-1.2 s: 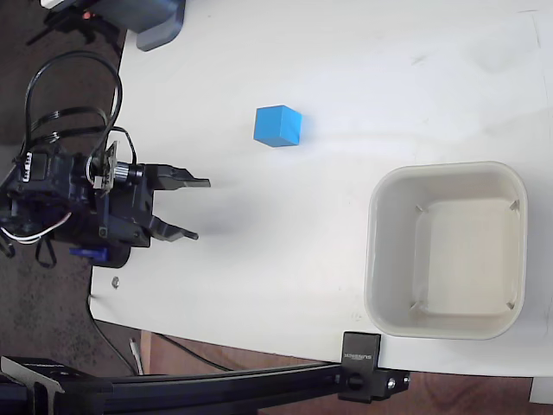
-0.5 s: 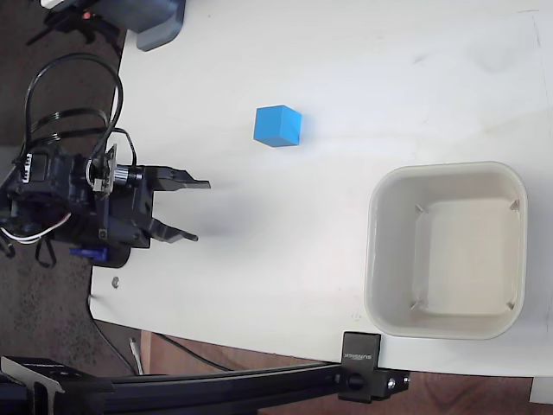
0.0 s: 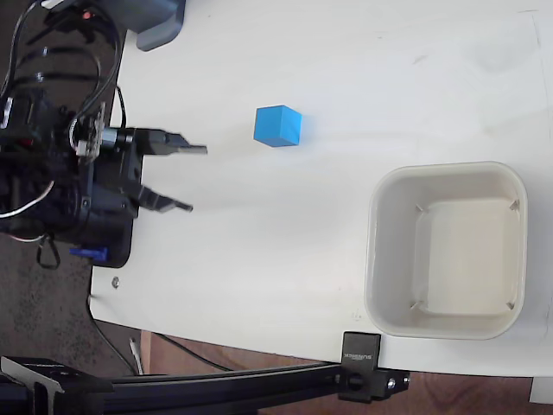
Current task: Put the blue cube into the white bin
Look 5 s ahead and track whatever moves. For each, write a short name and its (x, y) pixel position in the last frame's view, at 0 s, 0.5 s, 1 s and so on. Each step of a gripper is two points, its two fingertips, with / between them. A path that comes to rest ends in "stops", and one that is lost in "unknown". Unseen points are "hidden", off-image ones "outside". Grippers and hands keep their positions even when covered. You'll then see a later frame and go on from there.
blue cube: (277, 126) (277, 126) (277, 126) (277, 126) (277, 126) (276, 126) (294, 159) (362, 213) (427, 226) (452, 224) (472, 222)
black robot gripper: (206, 150)/(192, 208) (264, 89)/(248, 145) (272, 86)/(257, 141) (277, 96)/(264, 148) (285, 102)/(273, 154) (285, 106)/(279, 145) (305, 136)/(298, 181) (375, 185)/(370, 240) (388, 196)/(385, 254) (287, 191)/(277, 249) (206, 189)/(192, 246)

